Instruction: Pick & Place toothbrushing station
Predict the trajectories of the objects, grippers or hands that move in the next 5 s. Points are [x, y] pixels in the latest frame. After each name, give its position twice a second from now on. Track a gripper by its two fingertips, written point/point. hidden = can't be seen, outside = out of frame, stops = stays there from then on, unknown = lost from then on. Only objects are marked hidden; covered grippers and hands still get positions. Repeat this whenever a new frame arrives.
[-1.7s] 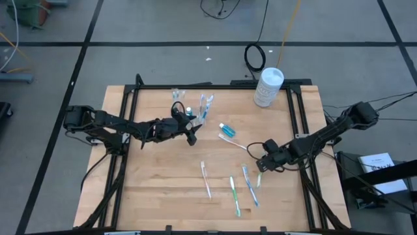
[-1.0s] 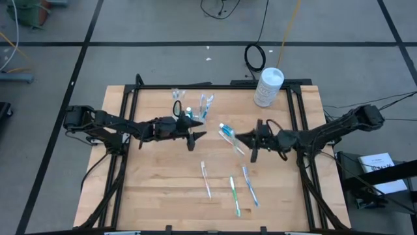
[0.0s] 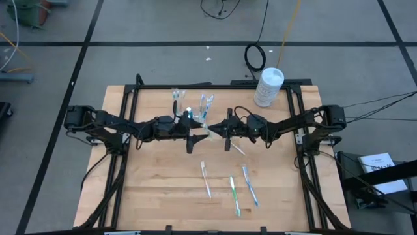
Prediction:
green and white toothbrush: [208, 131] [207, 129] [207, 128] [206, 125] [196, 117] [177, 107] stops
robot's left gripper: [207, 126]/[208, 135] [206, 123]/[208, 128] [207, 125]/[207, 125] [205, 123]/[205, 124] [197, 115]/[197, 115] [174, 104]/[174, 104] [173, 106]/[173, 106] [175, 112]/[175, 112] [173, 112]/[176, 113] [173, 107]/[179, 110] [178, 112]/[181, 115]
robot's right gripper: [208, 127]/[208, 127] [208, 126]/[208, 126] [208, 126]/[208, 125] [209, 128]/[209, 124] [214, 129]/[215, 124] [223, 129]/[224, 124] [223, 129]/[224, 124] [223, 129]/[224, 124] [223, 129]/[224, 124] [226, 132]/[227, 127] [226, 134]/[228, 130]

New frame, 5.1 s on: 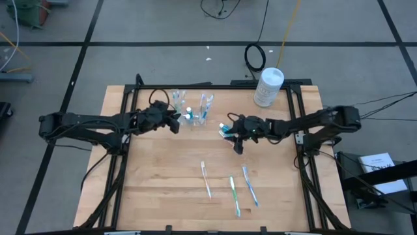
pink and white toothbrush: [232, 143] [232, 143] [231, 141] [214, 134] [200, 110] [194, 107] [192, 105] [197, 104] stops
robot's left gripper: [177, 111]/[181, 114] [161, 105]/[166, 107] [161, 105]/[166, 107] [161, 105]/[166, 107] [162, 105]/[167, 107] [168, 106]/[172, 109] [169, 105]/[173, 108] [169, 106]/[174, 109] [170, 106]/[174, 109] [171, 108]/[175, 111] [181, 131]/[183, 134]
robot's right gripper: [224, 138]/[225, 133] [224, 140]/[226, 135] [225, 138]/[226, 135] [208, 134]/[208, 134] [200, 107]/[200, 107] [193, 105]/[193, 105] [189, 104]/[189, 104] [198, 107]/[198, 107] [204, 108]/[204, 107] [202, 111]/[205, 109] [214, 116]/[217, 112]

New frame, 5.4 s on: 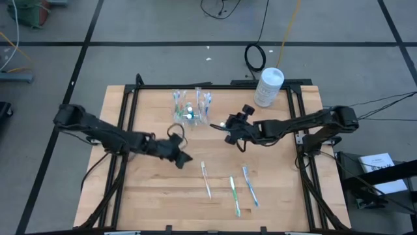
pink and white toothbrush: [206, 180] [206, 180] [205, 179] [194, 159] [184, 139] [173, 102] [177, 97] [175, 103] [178, 106] stops
robot's left gripper: [190, 155]/[192, 158] [202, 172]/[206, 174] [200, 170]/[204, 172] [196, 159]/[196, 160] [191, 138]/[191, 139] [174, 100]/[174, 100] [177, 94]/[177, 94] [171, 102]/[171, 102] [176, 108]/[176, 108] [175, 108]/[179, 110] [176, 108]/[181, 113]
robot's right gripper: [228, 119]/[230, 115] [230, 120]/[232, 116] [231, 120]/[233, 116] [232, 121]/[234, 117] [233, 122]/[235, 118] [233, 122]/[235, 118] [232, 122]/[234, 118] [232, 121]/[234, 118] [228, 121]/[230, 118] [224, 124]/[226, 120] [229, 132]/[233, 124]

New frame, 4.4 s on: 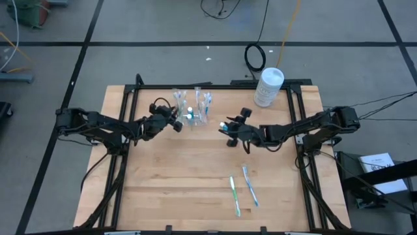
small teal toothpaste tube: [227, 129] [227, 129] [227, 129] [227, 130] [223, 133] [217, 138] [210, 143] [208, 141] stops
robot's left gripper: [176, 108]/[178, 110] [176, 107]/[181, 113] [177, 111]/[182, 116] [180, 115]/[184, 121] [188, 129]/[189, 137] [199, 143]/[200, 148] [200, 142]/[203, 146] [201, 139]/[203, 142] [201, 137]/[203, 141] [202, 137]/[203, 139] [202, 139]/[203, 143]
robot's right gripper: [225, 121]/[227, 117] [227, 130]/[231, 123] [228, 134]/[232, 126] [229, 133]/[232, 128] [218, 143]/[218, 137] [209, 150]/[210, 143] [209, 148]/[209, 142] [208, 145]/[209, 138] [208, 144]/[209, 137] stops

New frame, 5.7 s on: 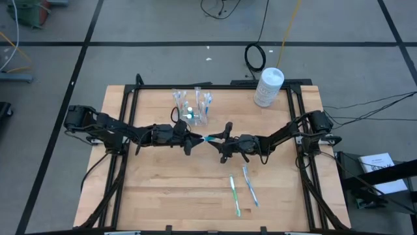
small teal toothpaste tube: [208, 138] [206, 147] [205, 160] [203, 157] [199, 149] [195, 141] [191, 113] [186, 109] hidden hidden [186, 116]
robot's left gripper: [202, 137]/[204, 140] [199, 143]/[201, 145] [196, 156]/[197, 161] [200, 155]/[200, 164] [200, 157]/[200, 161] [190, 140]/[189, 144] [184, 109]/[182, 112] [178, 108]/[176, 111] [177, 109]/[175, 114] [178, 108]/[176, 116] [172, 109]/[173, 117]
robot's right gripper: [208, 141]/[208, 136] [208, 146]/[208, 142] [211, 152]/[211, 146] [210, 152]/[210, 145] [211, 152]/[211, 145] [212, 149]/[212, 143] [212, 148]/[213, 142] [213, 148]/[214, 142] [213, 148]/[214, 142] [213, 148]/[214, 142] [219, 153]/[218, 144]

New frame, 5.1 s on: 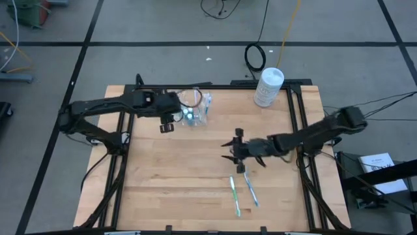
blue and white toothbrush: [250, 185] [250, 185] [249, 185] [247, 178] [242, 165] [238, 160] [236, 157] [232, 154] [227, 151] [223, 142] [220, 129]
robot's left gripper: [171, 106]/[173, 115] [174, 109]/[176, 117] [178, 117]/[180, 125] [178, 117]/[181, 125] [178, 118]/[181, 126] [179, 118]/[181, 126] [178, 118]/[181, 125] [183, 118]/[186, 126] [186, 123]/[189, 130] [192, 133]/[192, 142] [192, 134]/[192, 144]
robot's right gripper: [221, 155]/[221, 146] [247, 172]/[249, 165] [245, 183]/[249, 178] [243, 175]/[245, 173] [237, 163]/[238, 163] [232, 156]/[232, 156] [232, 154]/[232, 153] [226, 151]/[226, 150] [223, 150]/[223, 149] [218, 140]/[218, 139] [218, 127]/[218, 126]

